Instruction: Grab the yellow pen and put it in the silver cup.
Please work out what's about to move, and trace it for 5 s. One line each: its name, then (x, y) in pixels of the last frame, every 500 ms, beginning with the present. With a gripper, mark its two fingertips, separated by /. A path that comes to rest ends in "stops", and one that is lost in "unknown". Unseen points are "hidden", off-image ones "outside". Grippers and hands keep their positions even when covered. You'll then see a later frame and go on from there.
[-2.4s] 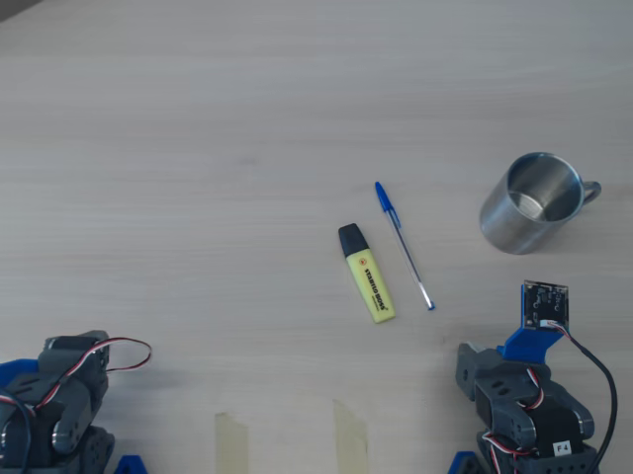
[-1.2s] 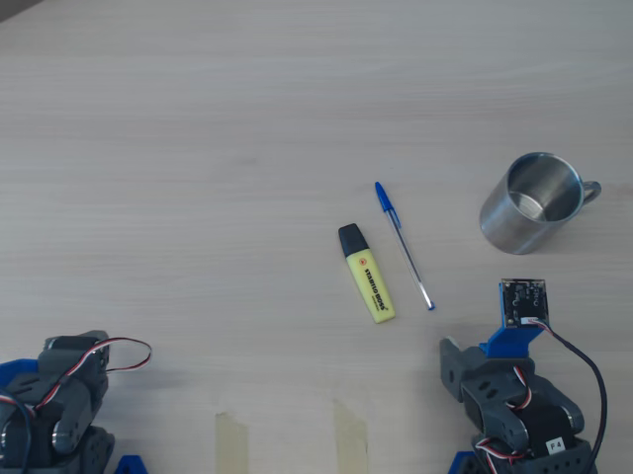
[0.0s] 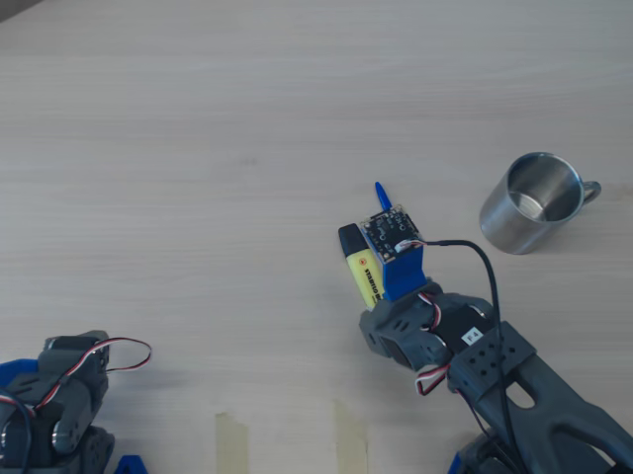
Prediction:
yellow highlighter with black cap: (367, 274) (367, 274) (369, 273) (371, 272) (370, 273) (367, 274) (361, 277) (359, 276) (360, 274) (361, 271) (386, 234)
gripper: (365, 305)/(367, 263) (348, 288)/(346, 247) (360, 274)/(361, 235) (357, 272)/(359, 233) (347, 272)/(348, 233) (337, 274)/(337, 235) (337, 273)/(336, 235) (338, 270)/(339, 257) (338, 270)/(339, 257) (339, 266)/(340, 253) (338, 238)/(340, 224)

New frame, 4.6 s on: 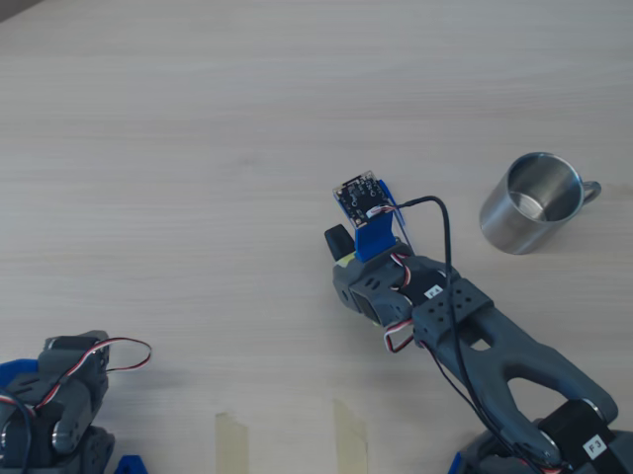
yellow highlighter with black cap: (361, 271) (392, 224) (424, 178) (455, 132) (514, 126) (552, 126) (576, 125) (576, 125) (564, 133) (552, 141) (545, 150)
gripper: (339, 261)/(340, 248) (337, 228)/(340, 215) (381, 156)/(389, 144) (442, 114)/(454, 105) (502, 104)/(516, 95) (554, 102)/(569, 95) (570, 103)/(585, 96) (572, 95)/(588, 91) (555, 103)/(570, 98) (543, 118)/(557, 113) (538, 124)/(551, 118)

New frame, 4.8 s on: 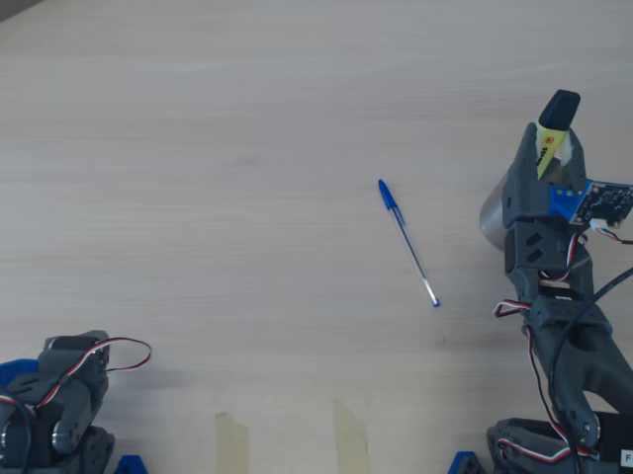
yellow highlighter with black cap: (547, 144) (541, 158) (540, 164) (539, 169) (539, 182) (540, 189) (542, 194) stops
gripper: (542, 119)/(555, 114) (533, 135)/(546, 129) (531, 143)/(543, 137) (532, 149)/(544, 142) (532, 148)/(552, 137) (537, 143)/(589, 116) (551, 150)/(609, 129) (540, 182)/(600, 167) (484, 231)/(529, 198) (478, 317)/(507, 272) (477, 342)/(500, 294)

